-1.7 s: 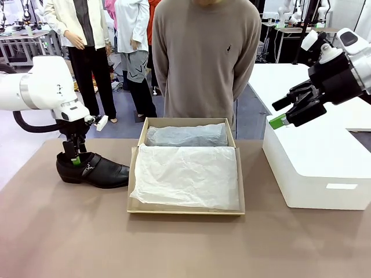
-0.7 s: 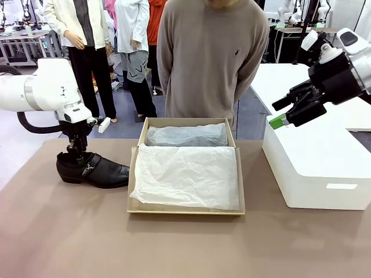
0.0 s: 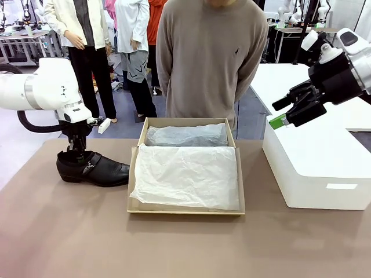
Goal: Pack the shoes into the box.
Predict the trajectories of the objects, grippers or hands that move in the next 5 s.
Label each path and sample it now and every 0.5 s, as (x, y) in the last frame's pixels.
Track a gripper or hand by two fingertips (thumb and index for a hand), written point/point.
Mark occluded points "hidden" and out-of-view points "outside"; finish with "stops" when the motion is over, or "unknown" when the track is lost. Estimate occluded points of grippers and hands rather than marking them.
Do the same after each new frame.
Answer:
black leather shoe: (92, 169) (87, 154) (82, 142) (81, 141) (82, 138) (91, 129) (98, 121) (106, 118) (115, 117) (122, 116) (127, 115)
robot's left gripper: (82, 164)/(83, 163) (74, 154)/(74, 154) (64, 140)/(64, 140) (64, 141)/(64, 141) (65, 142)/(65, 142) (75, 130)/(74, 130) (88, 122)/(86, 122) (88, 127)/(87, 127) (99, 126)/(98, 126) (119, 118)/(118, 118) (121, 117)/(120, 117)

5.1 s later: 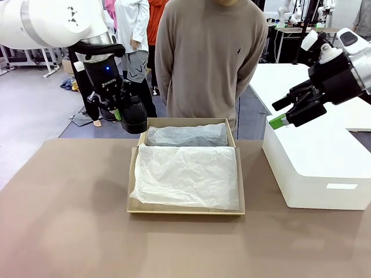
black leather shoe: (128, 115) (130, 116) (155, 114) (172, 118) (173, 119) (179, 120) (192, 121) (191, 123) (190, 128) (190, 133) (190, 138)
robot's left gripper: (122, 117)/(121, 118) (127, 119)/(126, 120) (160, 116)/(160, 117) (182, 122)/(182, 123) (182, 121)/(181, 122) (192, 124)/(191, 125) (209, 123)/(209, 124) (207, 127)/(207, 128) (206, 131)/(206, 131) (206, 135)/(205, 136) (207, 141)/(207, 141)

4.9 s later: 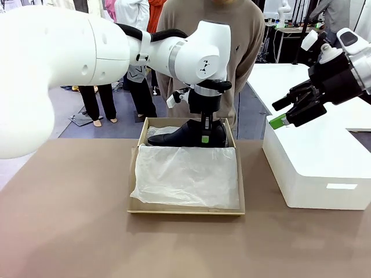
black leather shoe: (190, 137) (190, 142) (189, 147) (189, 150) (189, 150) (189, 150) (189, 150) (189, 149) (190, 138) (188, 133) (187, 134)
white tissue paper: (186, 177) (189, 169) (191, 161) (193, 156) (193, 156) (193, 156) (193, 156) (195, 156) (194, 155) (194, 159) (194, 161)
hand on the left: outside outside outside outside outside (180, 103)/(179, 108) (187, 100)/(183, 105) (199, 112)/(197, 118) (203, 114)/(198, 122) (199, 117)/(195, 125) (198, 119)/(193, 126)
hand on the right: outside outside outside outside (235, 120)/(238, 126) (226, 108)/(228, 114) (203, 142)/(205, 147) (198, 140)/(200, 144) (197, 130)/(198, 135) (193, 125)/(194, 131) (191, 131)/(192, 136)
robot's left gripper: (206, 139)/(206, 140) (208, 144)/(208, 145) (209, 134)/(209, 140) (207, 115)/(207, 128) (209, 115)/(209, 130) (209, 115)/(209, 130) (200, 110)/(189, 123) (173, 101)/(147, 107) (158, 107)/(128, 109) (160, 108)/(131, 110) (155, 109)/(126, 108)

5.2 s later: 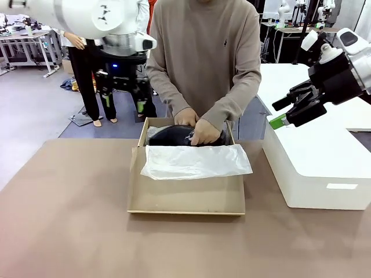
black leather shoe: (187, 138) (187, 147) (187, 148) (187, 148) hidden hidden hidden hidden hidden hidden hidden
white tissue paper: (194, 161) (194, 160) (193, 158) (192, 156) (192, 124) (188, 134) (186, 137) stops
hand on the left: (199, 120)/(194, 126) (201, 124)/(193, 133) (184, 135)/(176, 143) (163, 148)/(154, 153) (165, 109)/(159, 115) (161, 120)/(156, 126) (170, 100)/(167, 107) (184, 73)/(182, 78) outside outside outside
hand on the right: (190, 139)/(192, 145) (192, 145)/(194, 151) (206, 149)/(211, 156) (225, 152)/(230, 160) (212, 108)/(219, 111) (206, 124)/(210, 127) (212, 108)/(213, 116) (241, 88)/(248, 90) outside outside outside
robot's left gripper: (141, 110)/(113, 105) (116, 102)/(97, 92) (104, 109)/(97, 102) (103, 110)/(102, 109) (103, 109)/(103, 109) (104, 109)/(104, 109) (99, 115)/(99, 115) (103, 125)/(103, 125) (106, 127)/(106, 127) (107, 128)/(107, 128) (112, 146)/(112, 146)

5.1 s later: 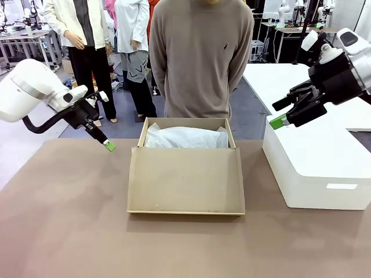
cardboard shoebox with hinged lid: (187, 167) (187, 167) (187, 167) (187, 167) (187, 167) (187, 167) (187, 167) (187, 167) (187, 164) (188, 157) (188, 147)
robot's left gripper: (113, 148)/(113, 148) (119, 158)/(119, 158) (123, 163)/(123, 163) (127, 169)/(127, 169) (131, 173)/(131, 173) (133, 175)/(133, 175) (138, 178)/(138, 178) (138, 179)/(138, 179) (138, 178)/(138, 178) (138, 169)/(138, 169) (139, 158)/(139, 158)

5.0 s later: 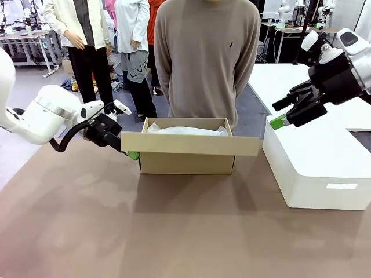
cardboard shoebox with hinged lid: (188, 147) (188, 135) (187, 135) (187, 141) (187, 145) stops
robot's left gripper: (139, 158)/(139, 158) (141, 143)/(141, 143) (142, 127)/(142, 127) (138, 113)/(138, 113) (136, 112)/(136, 112) (137, 112)/(137, 112) (136, 112)/(136, 112) (119, 109)/(118, 109) (111, 116)/(106, 112) (105, 117)/(96, 108) (107, 116)/(98, 107)
robot's right gripper: (274, 109)/(272, 125) (274, 109)/(272, 125) (274, 109)/(272, 125) (274, 109)/(272, 125) (274, 109)/(272, 125) (274, 109)/(272, 125) (274, 109)/(272, 126) (254, 98)/(250, 109) (224, 100)/(221, 103) (217, 103)/(217, 103) (217, 103)/(216, 103)

